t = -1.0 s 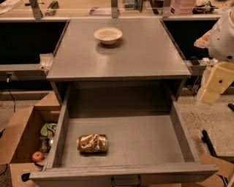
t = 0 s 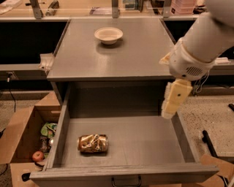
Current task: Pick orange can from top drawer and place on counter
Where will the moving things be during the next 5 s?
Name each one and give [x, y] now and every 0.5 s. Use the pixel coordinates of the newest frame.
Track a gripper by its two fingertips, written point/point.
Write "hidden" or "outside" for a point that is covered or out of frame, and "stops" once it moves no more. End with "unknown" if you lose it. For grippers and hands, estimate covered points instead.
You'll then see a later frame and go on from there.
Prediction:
dented orange can: [93, 144] [93, 144] [93, 144] [93, 144] [93, 144] [93, 144] [93, 144] [93, 141] [96, 138] [109, 115] [118, 102]
robot gripper: [166, 117]/[160, 62] [144, 129]/[137, 79] [133, 137]/[126, 88] [116, 147]/[112, 103] [98, 157]/[97, 119] [93, 158]/[94, 124] [88, 159]/[90, 129] [89, 153]/[91, 134] [92, 149]/[94, 131] [103, 124]/[103, 107] [111, 112]/[112, 95]

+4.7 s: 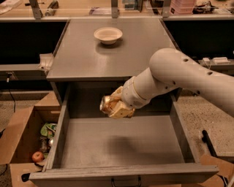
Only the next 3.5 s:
dented orange can: [117, 107] [119, 100] [123, 84] [128, 63] [128, 51] [127, 46] [127, 46] [126, 50]
robot gripper: [110, 117]/[110, 99] [111, 109]/[112, 92] [115, 92]/[117, 76] [120, 70]/[122, 56] [120, 57]/[122, 44] [119, 52]/[122, 39] [119, 52]/[122, 37] [118, 54]/[123, 37]

